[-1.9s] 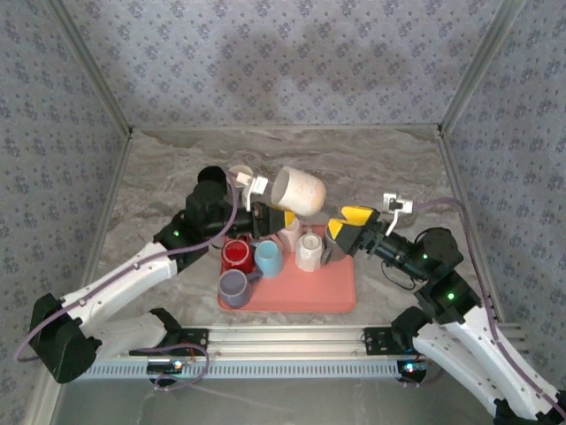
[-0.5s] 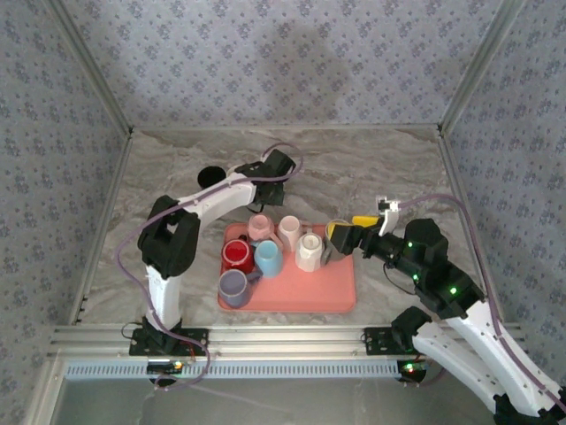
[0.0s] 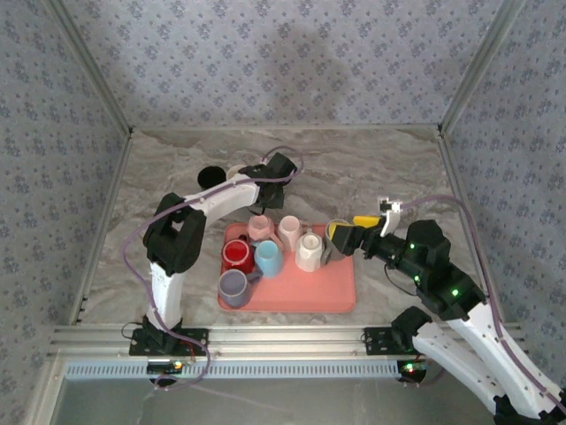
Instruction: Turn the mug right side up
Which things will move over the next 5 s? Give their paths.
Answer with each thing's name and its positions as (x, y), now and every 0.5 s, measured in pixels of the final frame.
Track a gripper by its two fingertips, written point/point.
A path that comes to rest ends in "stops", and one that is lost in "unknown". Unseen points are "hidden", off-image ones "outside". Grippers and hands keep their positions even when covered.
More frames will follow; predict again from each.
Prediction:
robot's left gripper: (265, 199)/(269, 199) (264, 199)/(270, 199) (263, 196)/(272, 197) (262, 188)/(275, 190) (235, 181)/(253, 183) (181, 208)/(200, 209) (161, 208)/(182, 207) (156, 206)/(177, 204) stops
robot's right gripper: (331, 225)/(353, 220) (332, 226)/(354, 222) (332, 227)/(355, 223) (334, 227)/(357, 222) (332, 231)/(356, 225) (267, 281)/(285, 251) (250, 299)/(252, 263) (240, 302)/(235, 268) (232, 305)/(226, 272) (233, 306)/(227, 273) (240, 302)/(234, 272)

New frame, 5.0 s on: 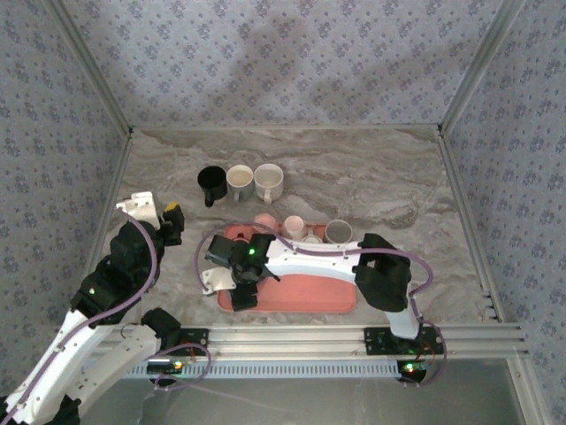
purple mug: (243, 286) (253, 283) (261, 280) (264, 279) (267, 278) (267, 276) (262, 269) (284, 228) (305, 204) (314, 186) (312, 187)
robot's left gripper: (154, 206)/(174, 204) (155, 207)/(175, 204) (157, 207)/(177, 204) (158, 206)/(178, 204) (157, 206)/(177, 204) (158, 206)/(178, 204) (163, 207)/(182, 205) (188, 210)/(206, 212) (243, 219)/(256, 223) (279, 215)/(282, 218) (297, 217)/(297, 222)
robot's right gripper: (240, 302)/(234, 272) (251, 299)/(247, 270) (251, 297)/(250, 268) (255, 295)/(257, 265) (257, 293)/(260, 266) (258, 293)/(261, 267) (258, 277)/(265, 251) (284, 227)/(303, 218) (310, 197)/(324, 201) (322, 178)/(327, 183) (317, 184)/(320, 188)

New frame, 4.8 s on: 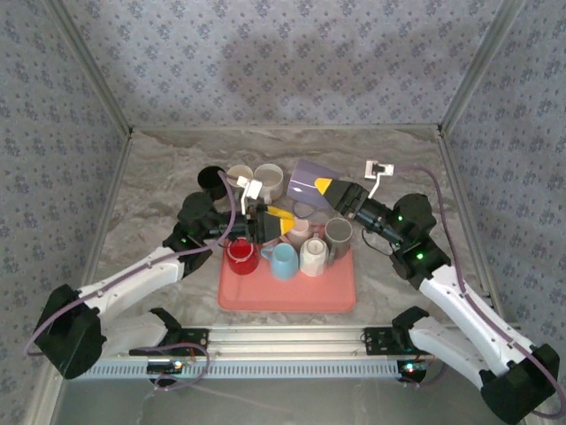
purple mug: (313, 186) (311, 190) (309, 193) (309, 196) (309, 178) (308, 168) (303, 175) (300, 180) stops
robot's left gripper: (293, 217)/(294, 223) (301, 213)/(300, 219) (305, 217)/(305, 218) (307, 224)/(307, 225) (305, 206)/(306, 208) (303, 177)/(307, 178) (302, 191)/(306, 192) (301, 193)/(305, 194) (292, 196)/(296, 197) stops
robot's right gripper: (318, 182)/(323, 186) (315, 189)/(318, 192) (313, 191)/(316, 193) (319, 202)/(323, 201) (343, 205)/(355, 201) (353, 212)/(375, 210) (353, 216)/(377, 212) (353, 217)/(377, 214) (357, 221)/(381, 216) stops

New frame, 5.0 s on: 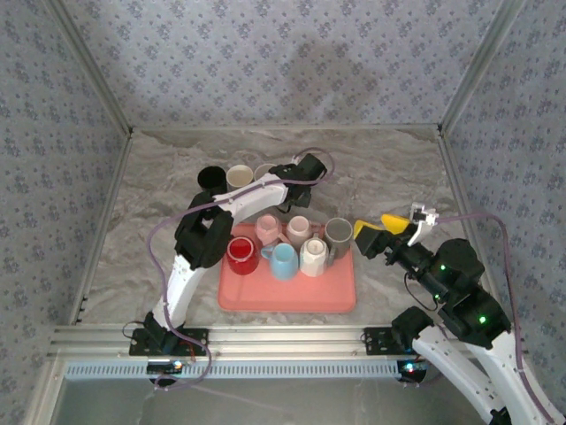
robot's left gripper: (290, 194)/(296, 196) (288, 193)/(297, 195) (284, 180)/(295, 182) (262, 181)/(274, 183) (213, 202)/(227, 207) (199, 208)/(214, 212) (192, 211)/(207, 214) (195, 210)/(210, 213) (199, 211)/(213, 214) stops
robot's right gripper: (357, 222)/(381, 217) (356, 222)/(380, 217) (355, 227)/(381, 221) (347, 229)/(376, 225) (320, 235)/(348, 223) (280, 262)/(296, 230) (282, 260)/(298, 231) (306, 233)/(338, 219) (330, 215)/(365, 226) (324, 217)/(358, 228) (325, 223)/(358, 233)

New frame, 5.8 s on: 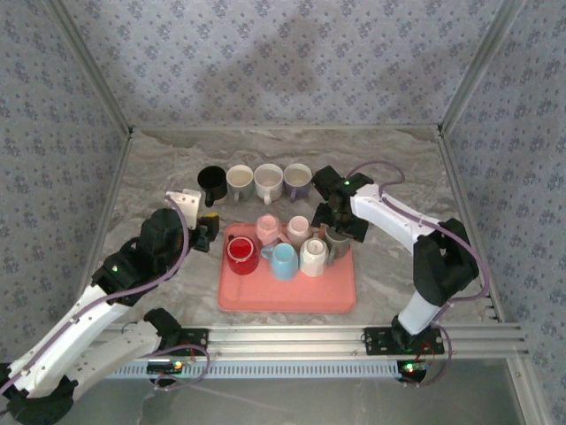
tall grey mug: (336, 240) (338, 238) (341, 237) (343, 236) (343, 223) (336, 209) (319, 194) (310, 191) (306, 194) stops
robot's left gripper: (200, 211)/(215, 214) (200, 211)/(214, 214) (200, 211)/(215, 215) (202, 212)/(217, 216) (221, 220)/(236, 226) (253, 221)/(266, 226) (280, 219)/(283, 220) (288, 211)/(284, 214) (295, 213)/(289, 217) (295, 218)/(293, 219) (297, 224)/(296, 226)
robot's right gripper: (324, 227)/(353, 237) (327, 228)/(351, 237) (328, 229)/(352, 237) (336, 222)/(361, 231) (342, 209)/(369, 217) (329, 204)/(351, 209) (320, 186)/(334, 190) (321, 179)/(328, 182) (318, 183)/(322, 186) (313, 192)/(315, 193) (315, 202)/(319, 199)

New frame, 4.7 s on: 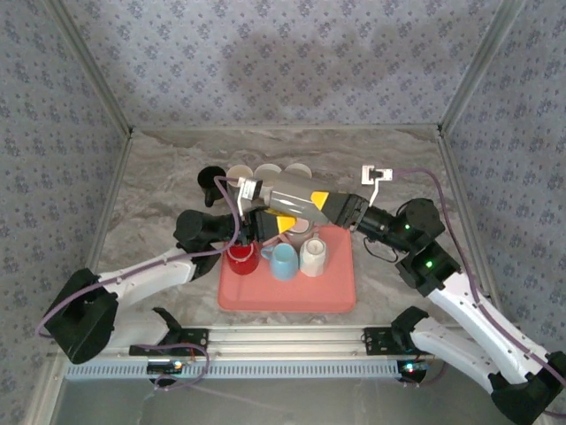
tall grey mug: (300, 198) (306, 191) (312, 184) (323, 175) (334, 178) (337, 180) (334, 180) (330, 182) stops
robot's left gripper: (296, 220)/(295, 221) (297, 226)/(296, 227) (297, 226)/(297, 227) (316, 185)/(319, 186) (329, 194)/(332, 196) (331, 186)/(335, 187) (328, 189)/(331, 189) (324, 195)/(328, 196) (323, 193)/(328, 193) (315, 193)/(326, 194) (308, 182)/(325, 184)
robot's right gripper: (313, 195)/(316, 195) (318, 204)/(323, 200) (347, 199)/(362, 199) (371, 214)/(401, 219) (390, 221)/(424, 228) (390, 226)/(424, 233) (391, 231)/(425, 237) (389, 233)/(423, 239) (386, 234)/(420, 240) stops

